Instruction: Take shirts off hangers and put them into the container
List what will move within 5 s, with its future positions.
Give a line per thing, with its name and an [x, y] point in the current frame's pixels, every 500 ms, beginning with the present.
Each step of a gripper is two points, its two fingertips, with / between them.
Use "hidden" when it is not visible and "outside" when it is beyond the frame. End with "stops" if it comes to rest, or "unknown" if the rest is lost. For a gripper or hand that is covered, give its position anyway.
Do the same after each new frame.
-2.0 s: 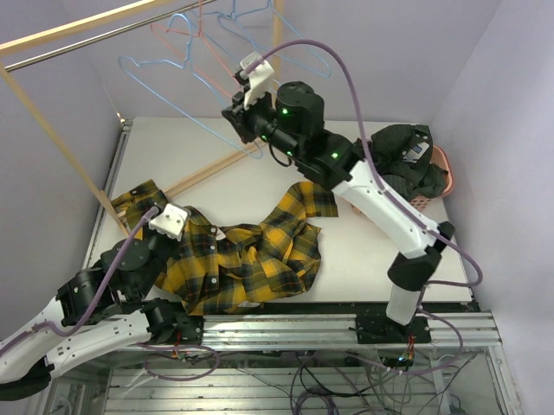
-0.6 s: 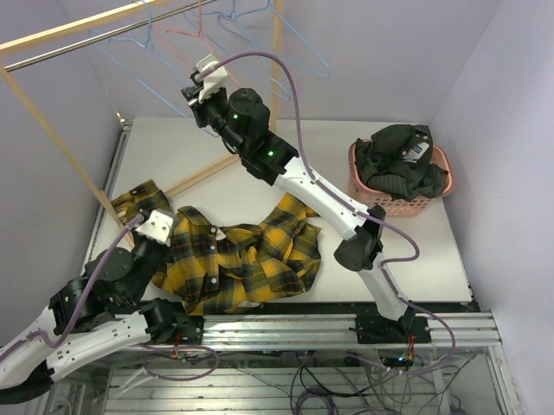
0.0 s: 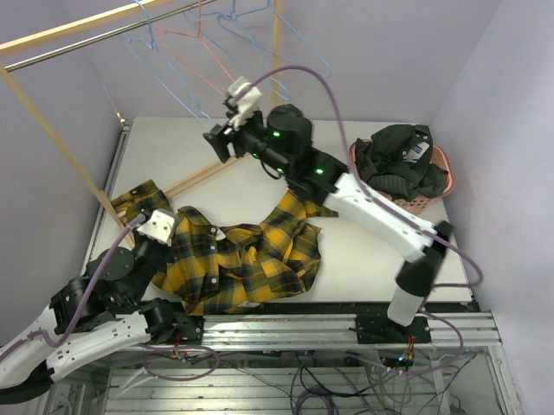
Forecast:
yellow and black plaid shirt: [234, 252] [234, 252] [234, 252] [234, 252] [247, 240] [271, 217] [295, 194] [329, 172] [367, 149] [395, 137] [375, 174]
robot's right gripper: [204, 135]/[224, 115] [240, 237]/[259, 213] [211, 250]/[234, 235] [197, 266]/[222, 251] [232, 251]/[233, 251] [269, 202]/[270, 202] [305, 167]/[306, 166] [467, 93]/[468, 93] [423, 23]/[425, 23] [450, 44]/[451, 45] [373, 124]/[374, 124]

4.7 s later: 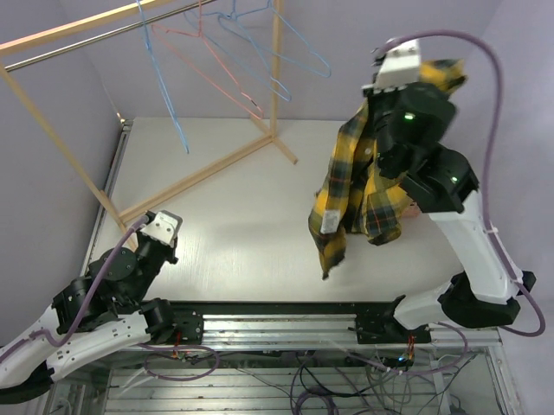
yellow and black plaid shirt: [377, 169] [374, 180] [422, 143] [395, 182] [383, 188] [381, 186] [382, 186] [385, 184] [386, 182] stops
robot's right gripper: [387, 86]/[389, 86] [409, 111]/[410, 111] [476, 42]/[477, 43] [421, 107]/[422, 107] [379, 175]/[379, 176] [372, 181]/[373, 181] [359, 168]/[381, 177] [383, 120]/[414, 132] [379, 179]/[407, 191] [373, 231]/[399, 248] [367, 227]/[390, 245]

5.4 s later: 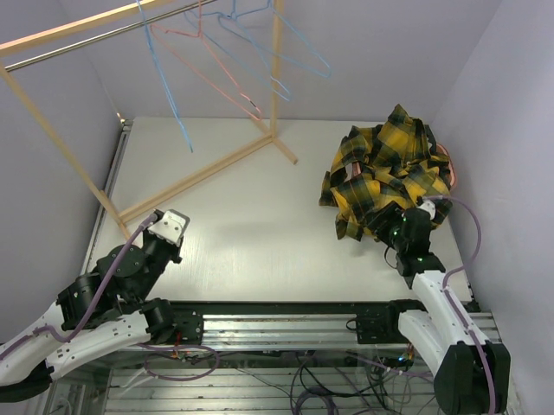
yellow and black plaid shirt: [386, 177] [388, 173] [387, 170] [391, 167] [394, 165] [392, 168] stops
robot's left gripper: [185, 218]/[185, 218] [185, 218]/[185, 218] [183, 218]/[183, 218] [183, 218]/[183, 218] [183, 218]/[183, 218] [183, 218]/[183, 218] [178, 216]/[187, 220] [191, 205]/[221, 223] [268, 202]/[293, 220] [331, 206]/[350, 224] [344, 217]/[359, 233]
robot's right gripper: [368, 216]/[382, 227] [361, 184]/[362, 185] [398, 135]/[398, 136] [428, 95]/[428, 96] [383, 147]/[383, 148] [366, 173]/[367, 174] [359, 172]/[365, 175] [364, 168]/[376, 174] [385, 136]/[401, 143] [414, 142]/[436, 150] [413, 149]/[436, 158]

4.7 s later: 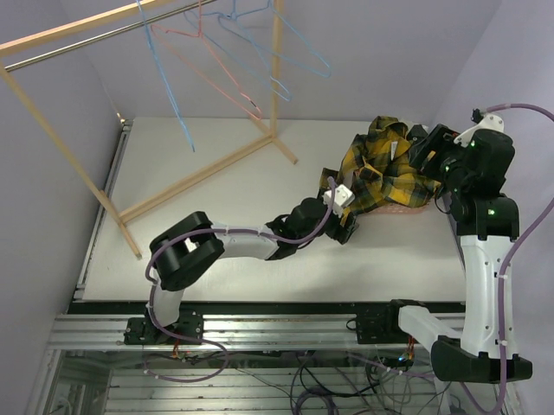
yellow and black plaid shirt: [392, 169] [392, 169] [392, 169] [392, 169] [392, 169] [392, 169] [393, 166] [395, 159] stops
robot's left gripper: [343, 211]/[359, 228] [343, 224]/[352, 233] [343, 204]/[350, 210] [285, 181]/[304, 189] [175, 177]/[200, 178] [154, 192]/[179, 193] [157, 201]/[180, 202] stops
robot's right gripper: [413, 149]/[436, 158] [418, 145]/[441, 155] [409, 153]/[432, 161] [363, 200]/[381, 204] [344, 243]/[357, 249] [329, 235]/[344, 240] [335, 222]/[336, 223] [342, 133]/[343, 133] [406, 156]/[407, 156] [391, 165]/[396, 171] [395, 144]/[409, 154]

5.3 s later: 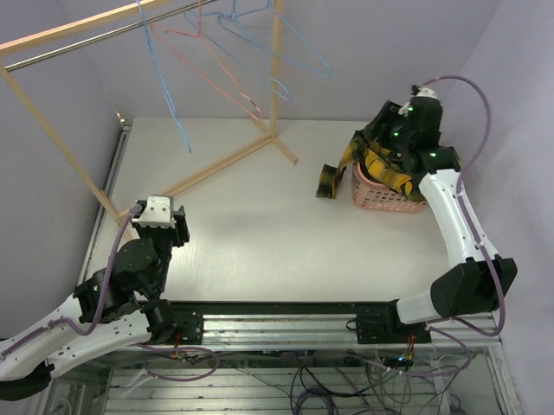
robot's right gripper: [367, 128]/[383, 134] [316, 183]/[333, 185] [314, 201]/[330, 205] [314, 198]/[329, 203] [316, 188]/[331, 195] [322, 186]/[322, 187] [320, 163]/[331, 168] [327, 175]/[338, 180] [326, 184]/[335, 187] [335, 164]/[336, 164] [355, 116]/[355, 116]

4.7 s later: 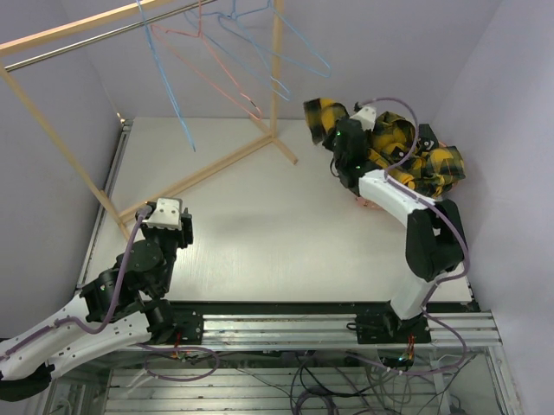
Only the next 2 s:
yellow and black plaid shirt: [400, 151] [407, 149] [410, 152] [411, 156] [411, 160]
robot's left gripper: [163, 205]/[186, 207] [161, 205]/[184, 207] [166, 205]/[188, 208] [177, 205]/[200, 211] [187, 206]/[210, 214]
robot's right gripper: [331, 131]/[332, 131] [386, 123]/[387, 123] [403, 176]/[404, 176] [392, 164]/[407, 179] [410, 156]/[428, 172]

